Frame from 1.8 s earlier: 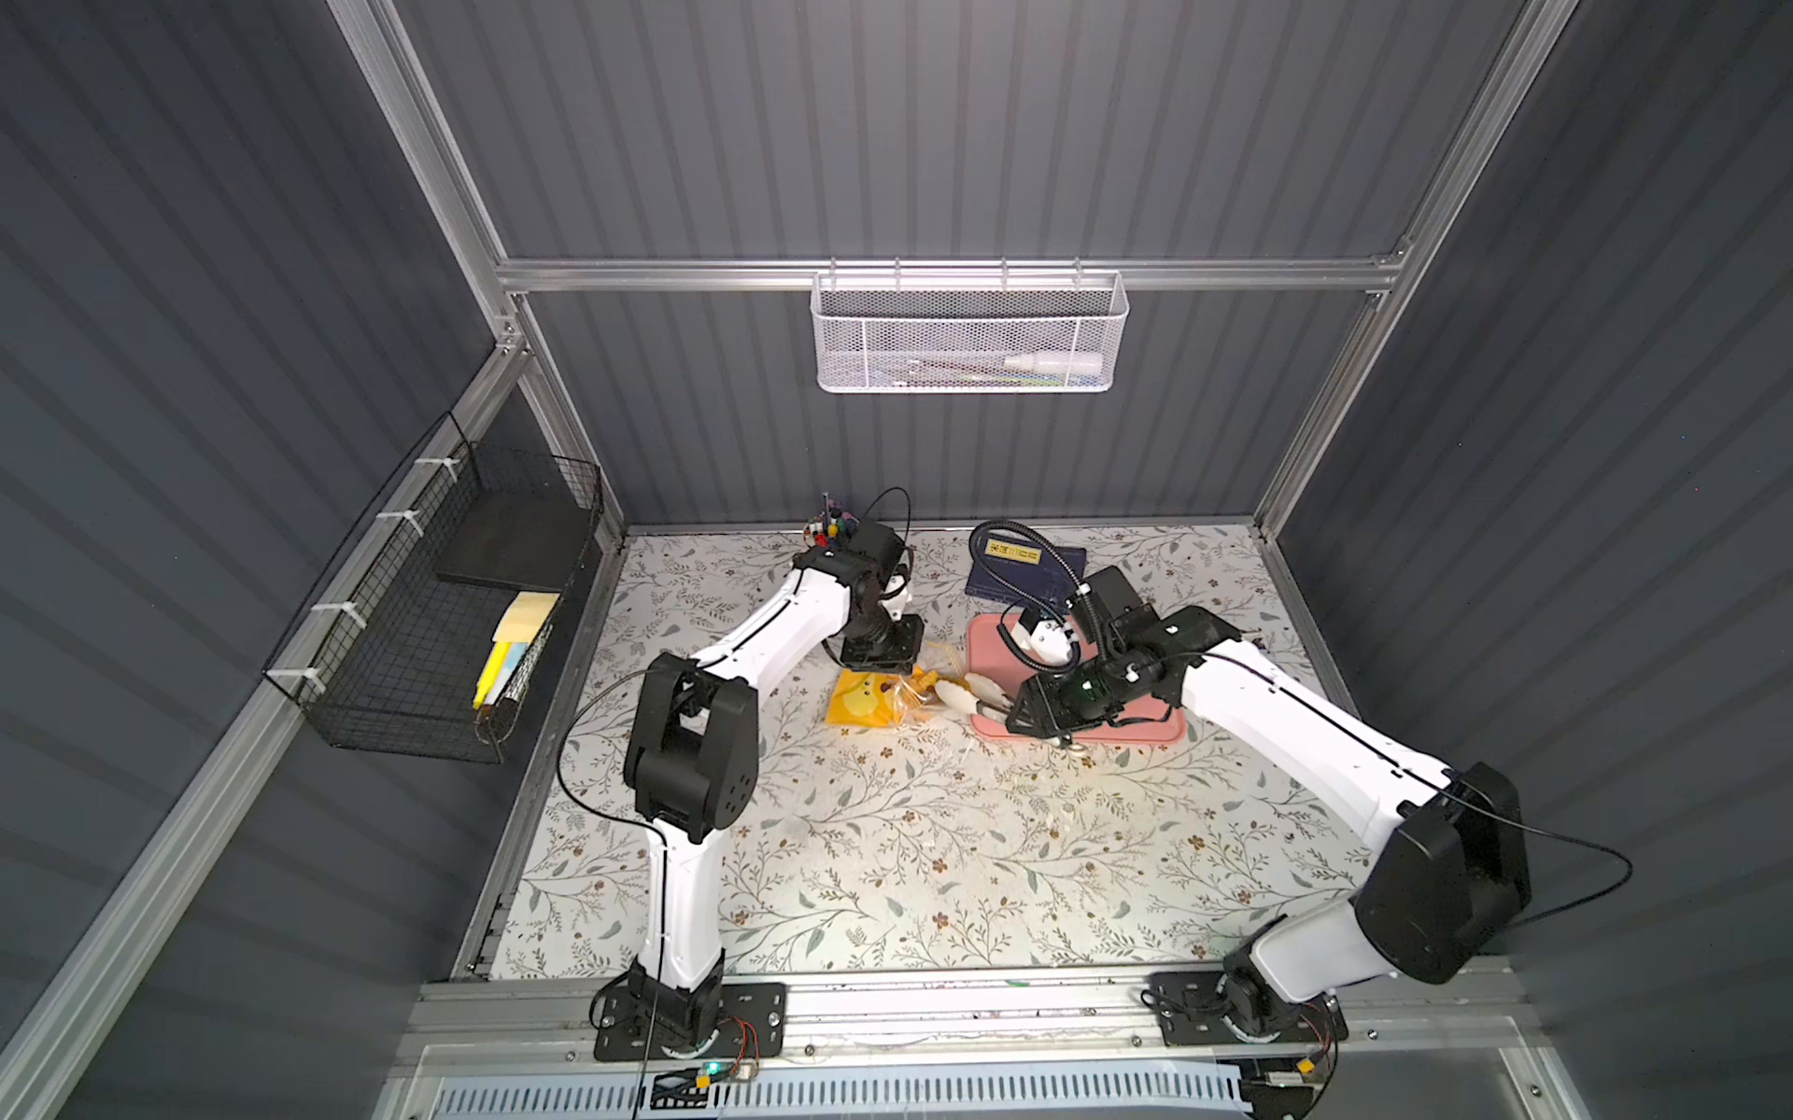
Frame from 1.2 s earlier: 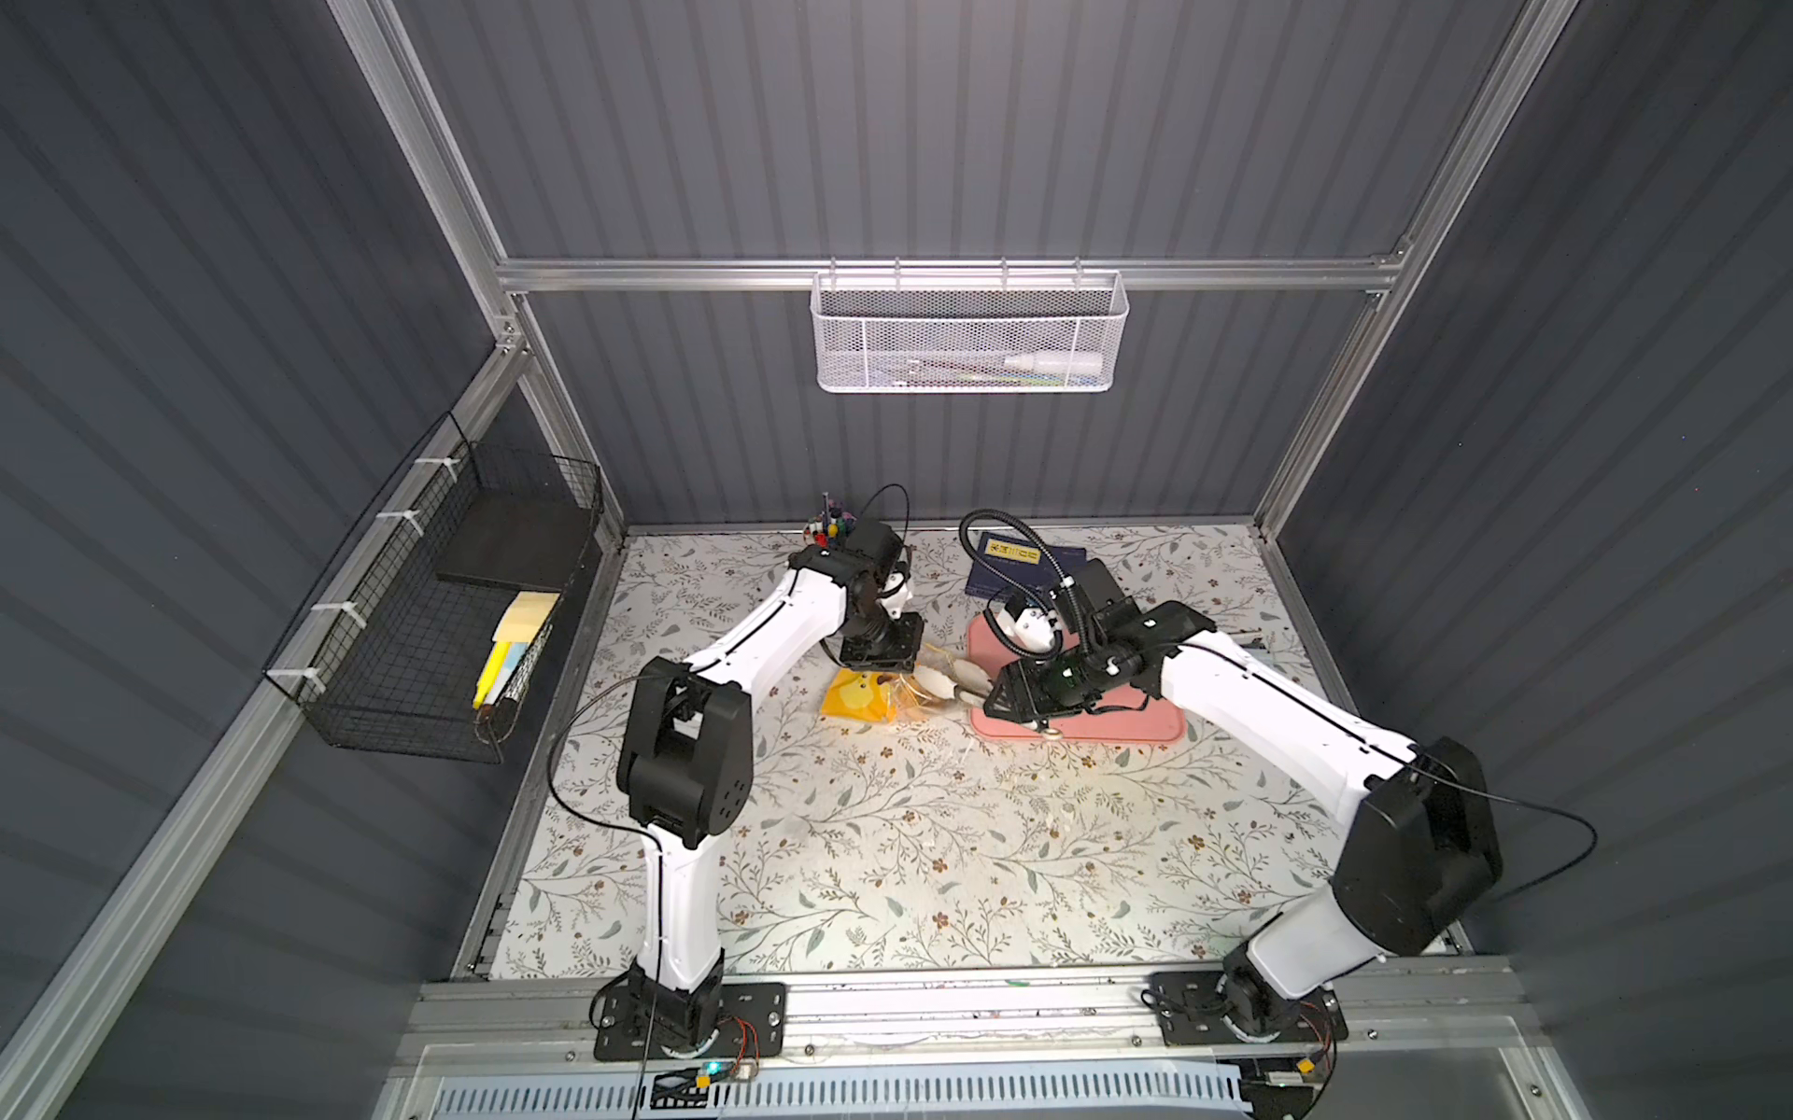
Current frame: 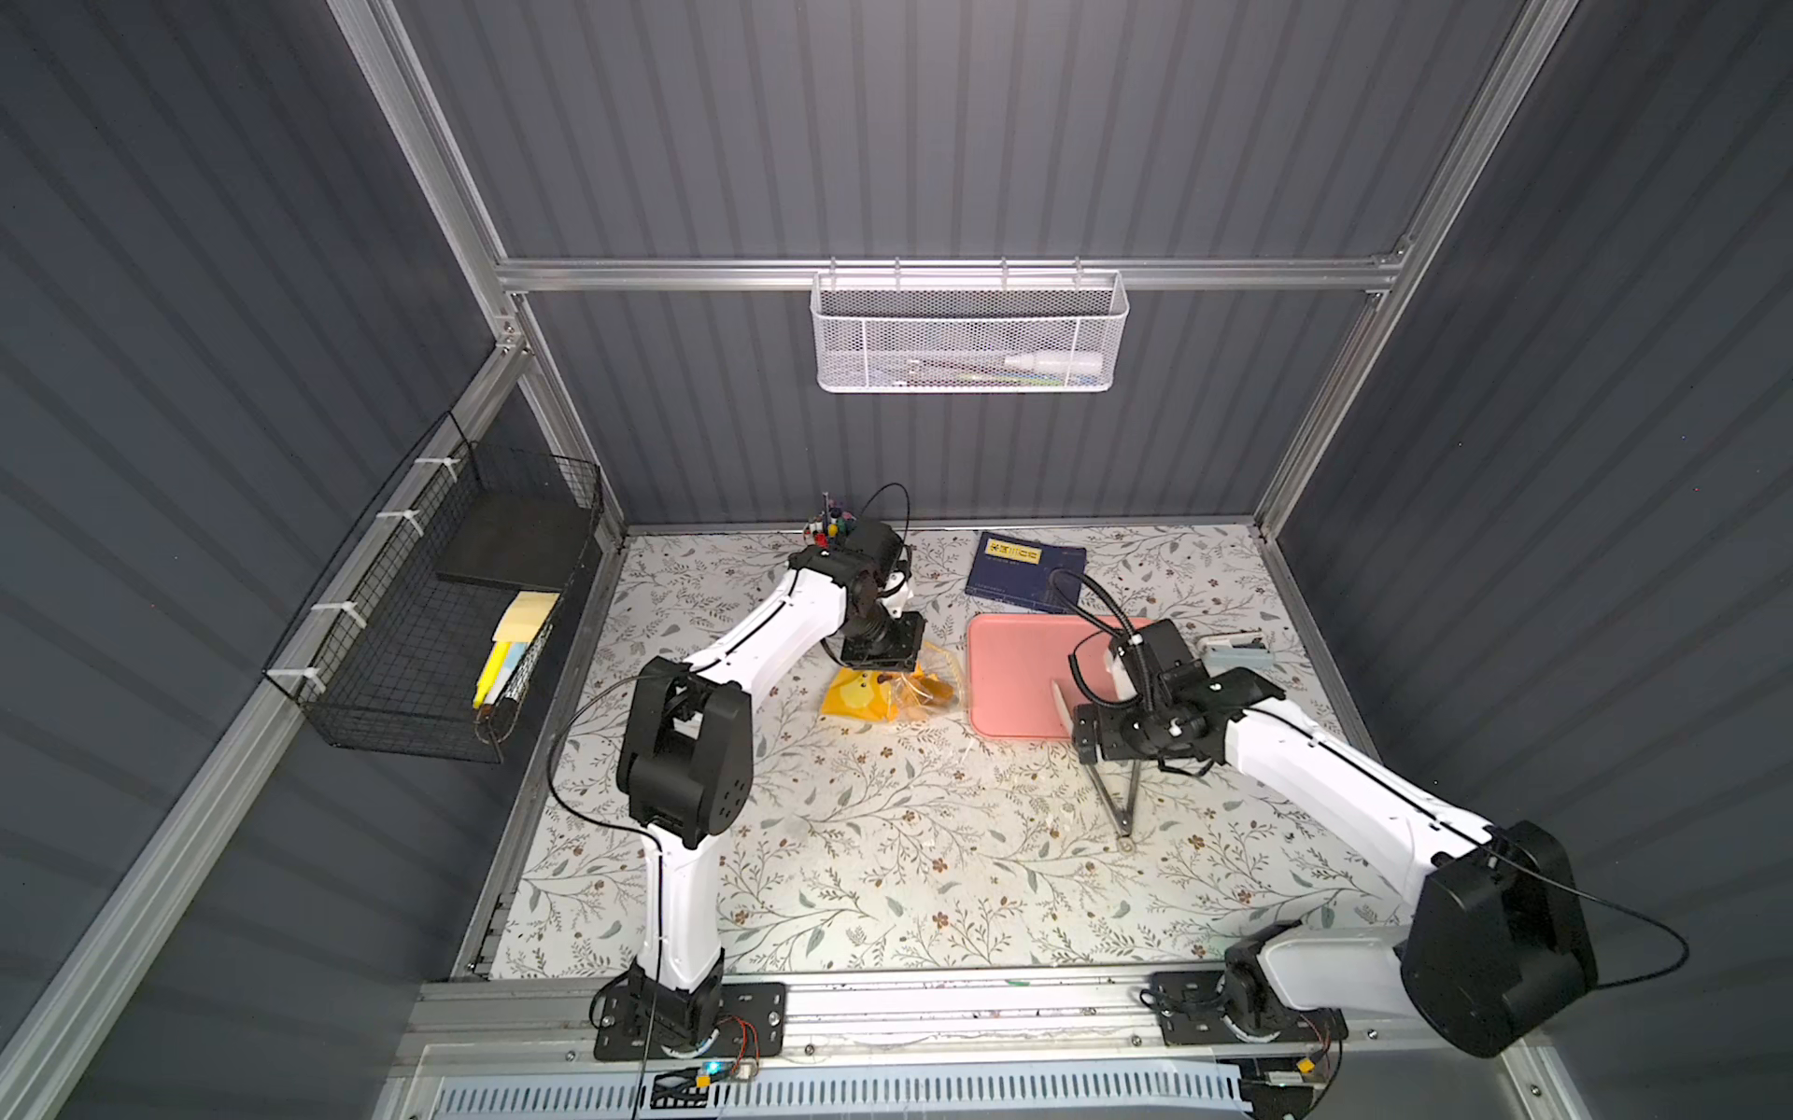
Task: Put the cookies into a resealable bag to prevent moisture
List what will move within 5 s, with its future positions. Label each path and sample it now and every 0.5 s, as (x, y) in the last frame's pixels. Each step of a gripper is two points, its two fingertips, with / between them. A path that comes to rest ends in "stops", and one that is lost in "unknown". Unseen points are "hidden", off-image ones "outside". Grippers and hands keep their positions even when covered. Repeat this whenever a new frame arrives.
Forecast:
clear resealable bag with cookies: (888, 686) (885, 686) (885, 686) (913, 694) (920, 694) (924, 694) (922, 692) (913, 694) stops
left gripper: (896, 669)/(905, 666) (905, 669)/(913, 666) (910, 672)/(919, 666) (933, 675)/(947, 664) (933, 745)/(940, 734) (937, 754)/(943, 741) (934, 749)/(944, 732) (908, 712)/(920, 697) (892, 703)/(900, 692) (884, 707)/(892, 695) (875, 706)/(884, 695)
right gripper: (1076, 756)/(1076, 711) (955, 711)/(955, 694) (947, 678)/(947, 666) (950, 661)/(952, 652) (950, 654)/(952, 645) (952, 652)/(955, 644) (955, 648)/(958, 640) (1043, 669)/(1021, 632) (1005, 689)/(1022, 629) (973, 693)/(979, 653) (949, 681)/(951, 666)

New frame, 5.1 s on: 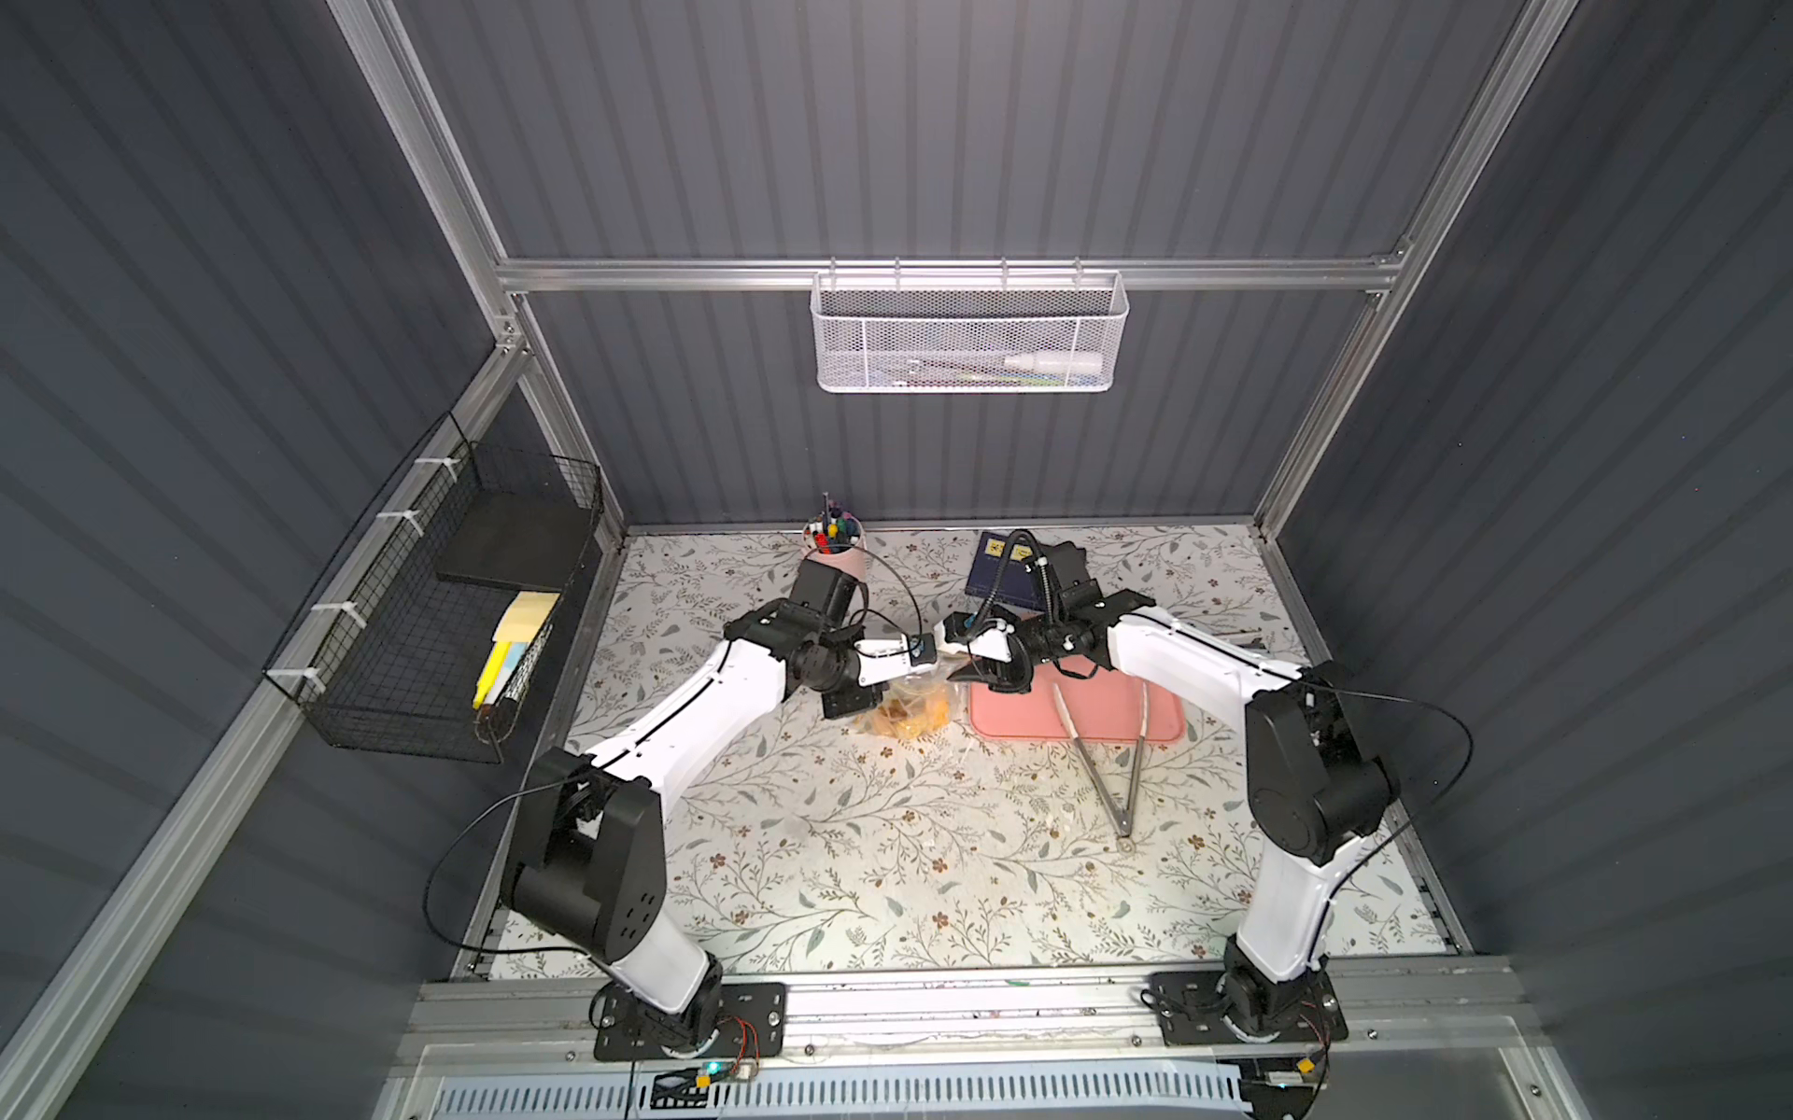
clear resealable bag with cookies: (910, 703) (913, 697) (908, 697) (897, 734) (883, 752) (880, 745) (893, 737) (907, 729) (908, 734) (913, 737) (914, 761)
left gripper: (874, 706)/(883, 694) (871, 725)/(880, 711) (861, 720)/(867, 706) (852, 712)/(858, 703) (854, 714)/(860, 705) (847, 698)/(852, 690) (844, 700)/(849, 690) (841, 703)/(846, 692) (861, 739)/(869, 727) (853, 718)/(858, 706) (861, 725)/(866, 713)
right gripper: (947, 678)/(950, 666) (936, 669)/(938, 661) (941, 667)/(944, 658) (952, 698)/(952, 684) (968, 734)/(973, 715) (933, 734)/(944, 714) (939, 719)/(948, 705) (949, 704)/(955, 695) (948, 719)/(953, 710) (953, 717)/(959, 709) (958, 737)/(961, 729)

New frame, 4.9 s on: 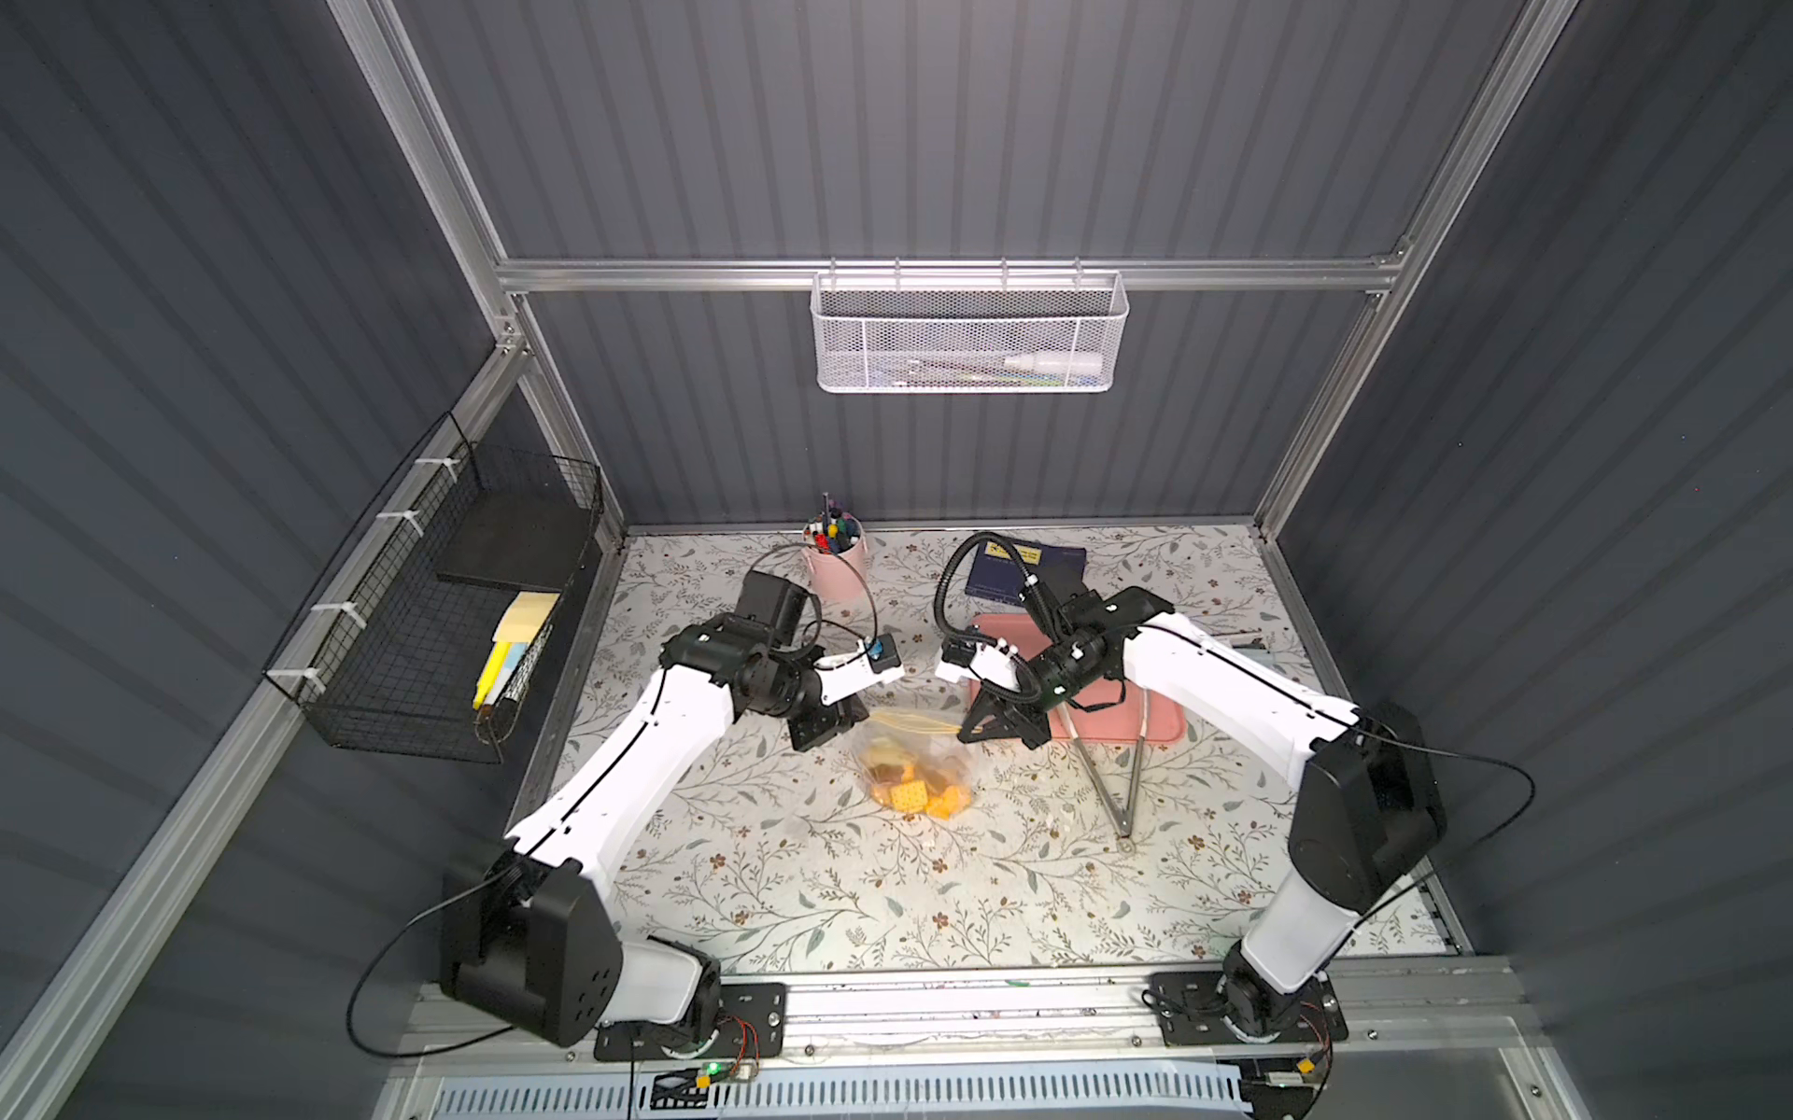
right gripper: (958, 739)/(961, 731) (958, 725)/(963, 717) (964, 717)/(967, 708) (968, 707)/(971, 698) (971, 704)/(974, 696) (967, 709)/(970, 701) (956, 718)/(962, 704) (942, 720)/(950, 703) (929, 713)/(936, 703) stops

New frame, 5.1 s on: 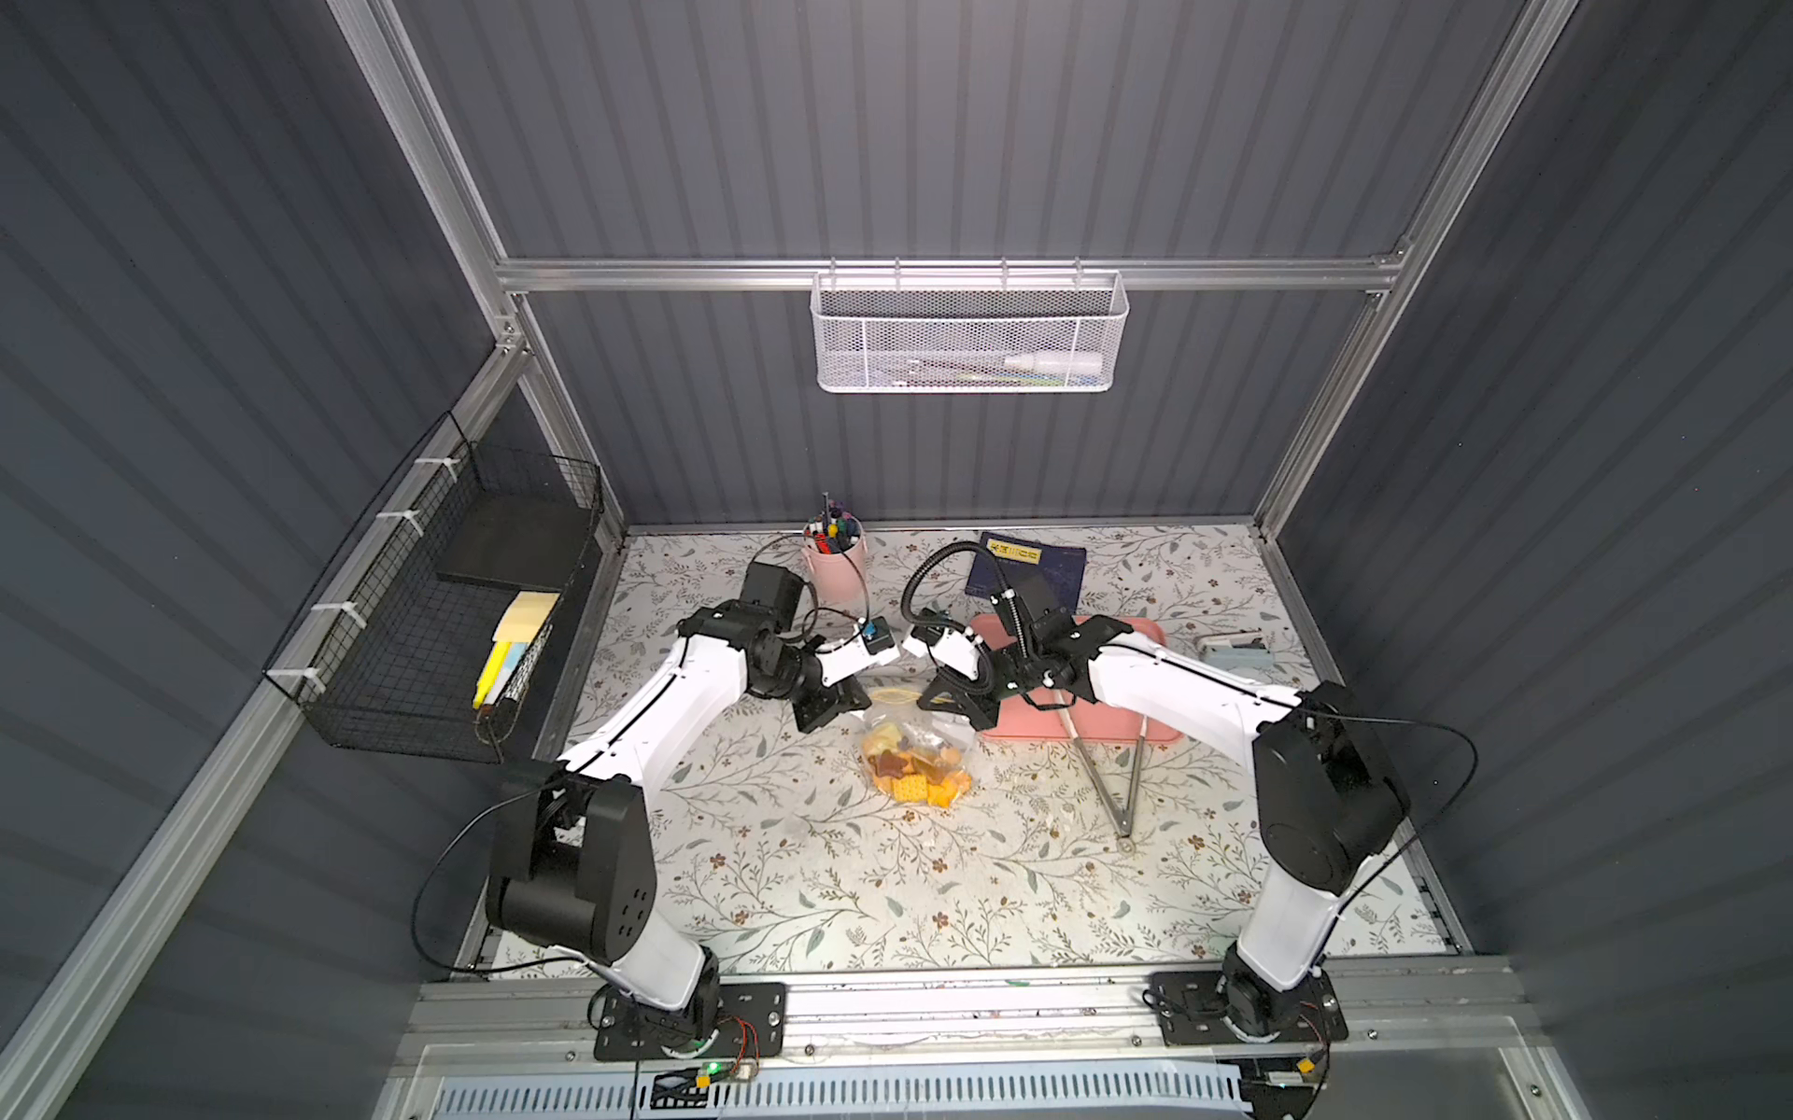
clear resealable bag with cookies: (916, 748) (910, 745) (910, 737) (908, 732) (908, 736) (908, 736) (908, 736) (908, 736) (903, 730) (895, 748) (894, 796)
left gripper: (866, 706)/(871, 700) (857, 708)/(863, 703) (862, 706)/(868, 699) (864, 703)/(870, 694) (875, 696)/(880, 687) (888, 702)/(884, 681) (888, 698)/(890, 685) (872, 697)/(877, 690) (864, 684)/(870, 678) (852, 710)/(857, 704) (851, 741)/(857, 736)
right gripper: (916, 706)/(922, 697) (919, 706)/(922, 697) (906, 698)/(910, 690) (903, 696)/(908, 687) (905, 699)/(908, 691) (902, 700)/(908, 692) (905, 698)/(908, 692) (905, 699)/(908, 692) (923, 687)/(926, 680) (925, 732)/(928, 725) (922, 756)/(927, 748)

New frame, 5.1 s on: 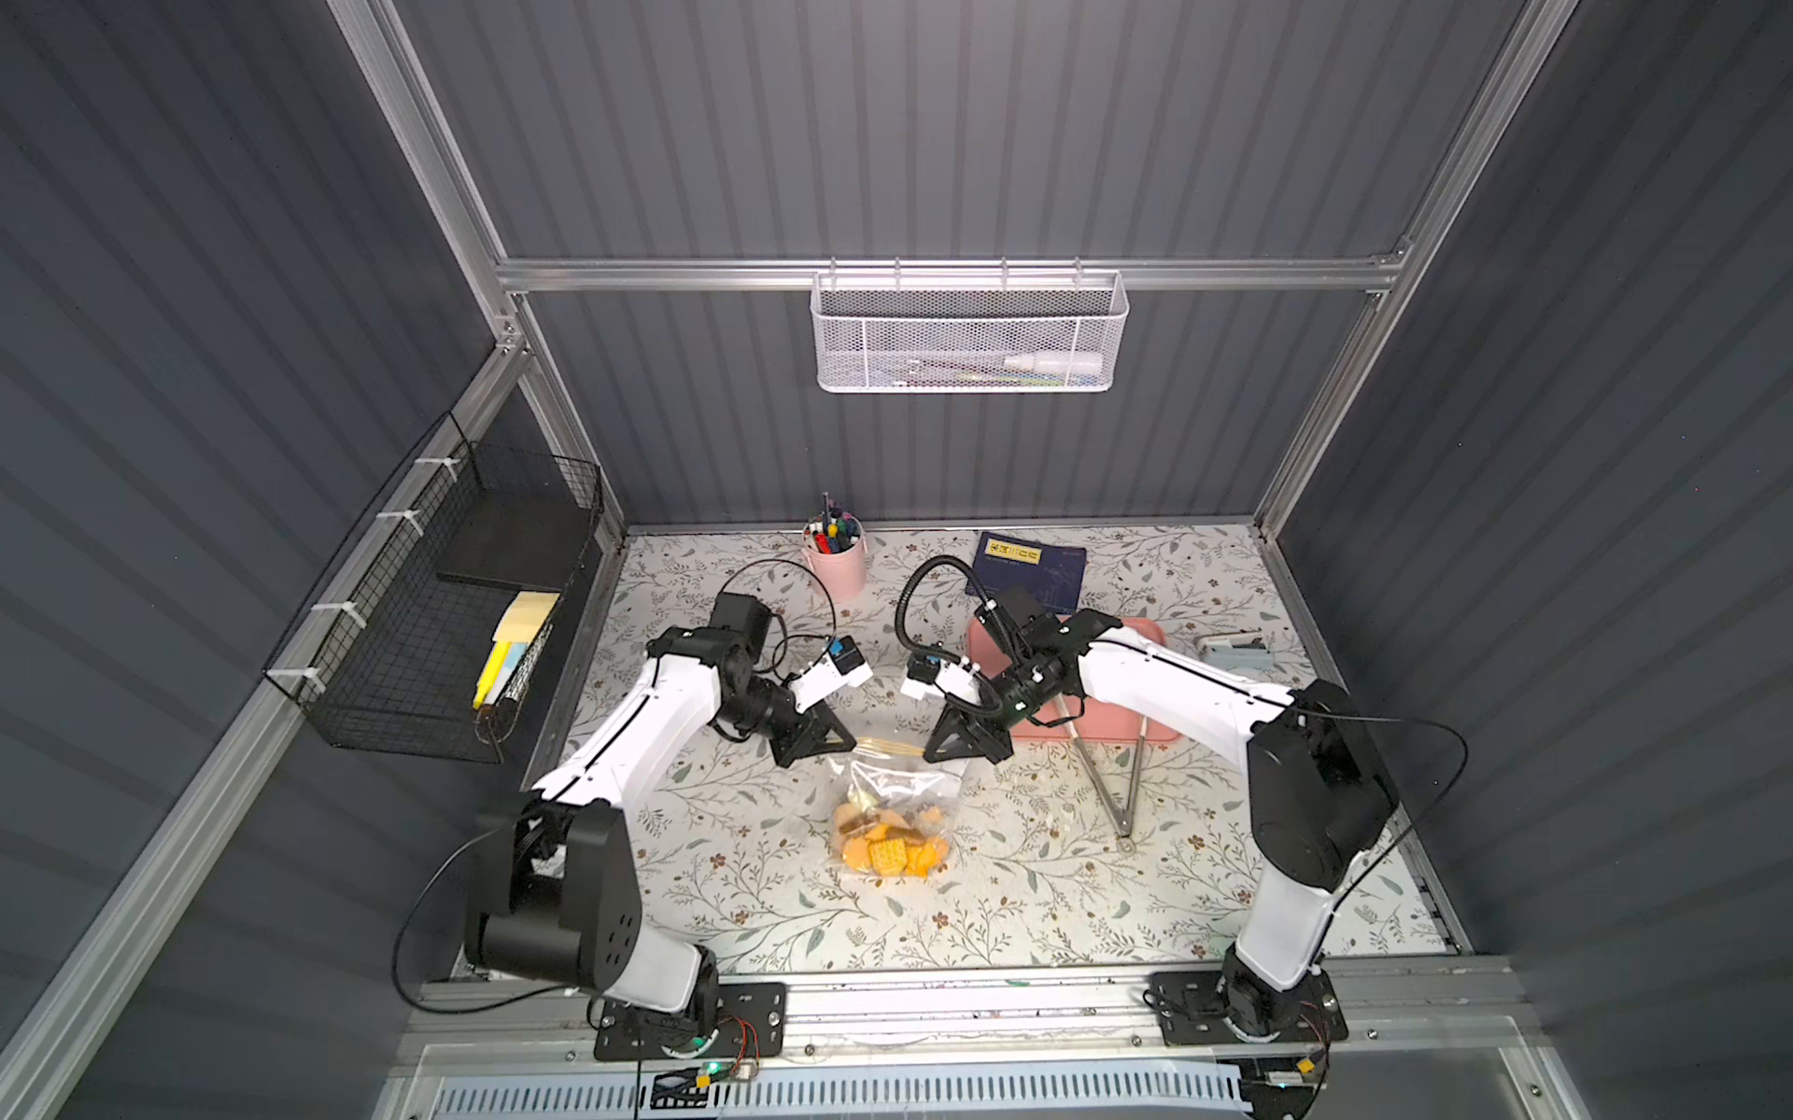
clear resealable bag with cookies: (894, 806) (894, 790) (896, 787) (896, 784) (896, 780) (898, 776) (899, 773) (899, 773) (894, 772) (877, 765) (880, 739)
left gripper: (852, 748)/(857, 742) (852, 720)/(857, 714) (855, 714)/(860, 708) (855, 712)/(860, 707) (855, 709)/(860, 704) (855, 708)/(860, 703) (856, 711)/(861, 703) (863, 718)/(868, 706) (862, 720)/(868, 714) (841, 739)/(846, 730) (846, 692)/(852, 683)
right gripper: (922, 759)/(927, 750) (905, 717)/(910, 700) (880, 717)/(888, 703) (881, 714)/(884, 706) (900, 714)/(903, 706) (929, 717)/(932, 710) (953, 720)/(956, 714) (955, 722)/(958, 715) (952, 732)/(954, 725) (938, 760)/(941, 752) (927, 694)/(930, 686)

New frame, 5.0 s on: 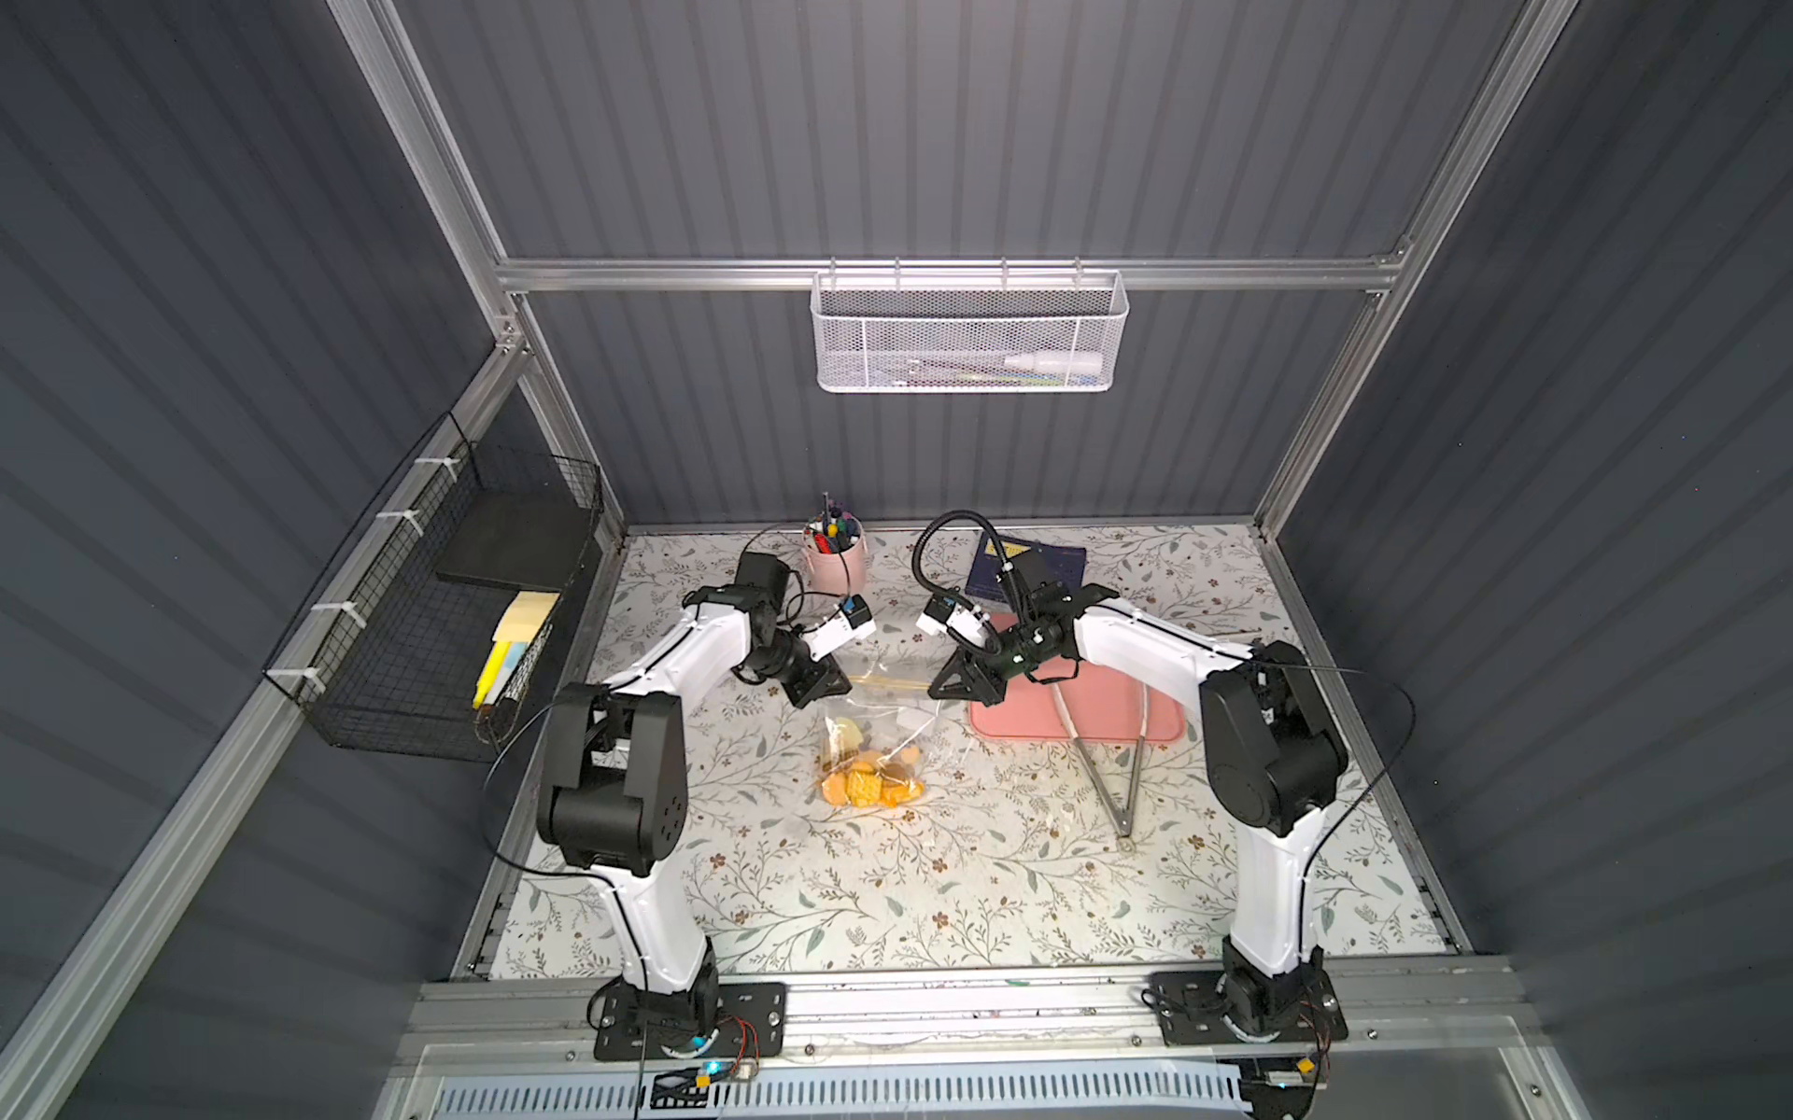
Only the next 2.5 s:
left gripper: (846, 692)/(852, 683) (826, 671)/(835, 651) (774, 662)/(781, 616) (766, 733)/(766, 691) (762, 720)/(759, 678) (762, 720)/(759, 678)
right gripper: (927, 694)/(930, 686) (965, 679)/(962, 658) (1088, 681)/(1071, 631) (1157, 735)/(1164, 685) (1157, 717)/(1157, 669) (1157, 717)/(1157, 669)

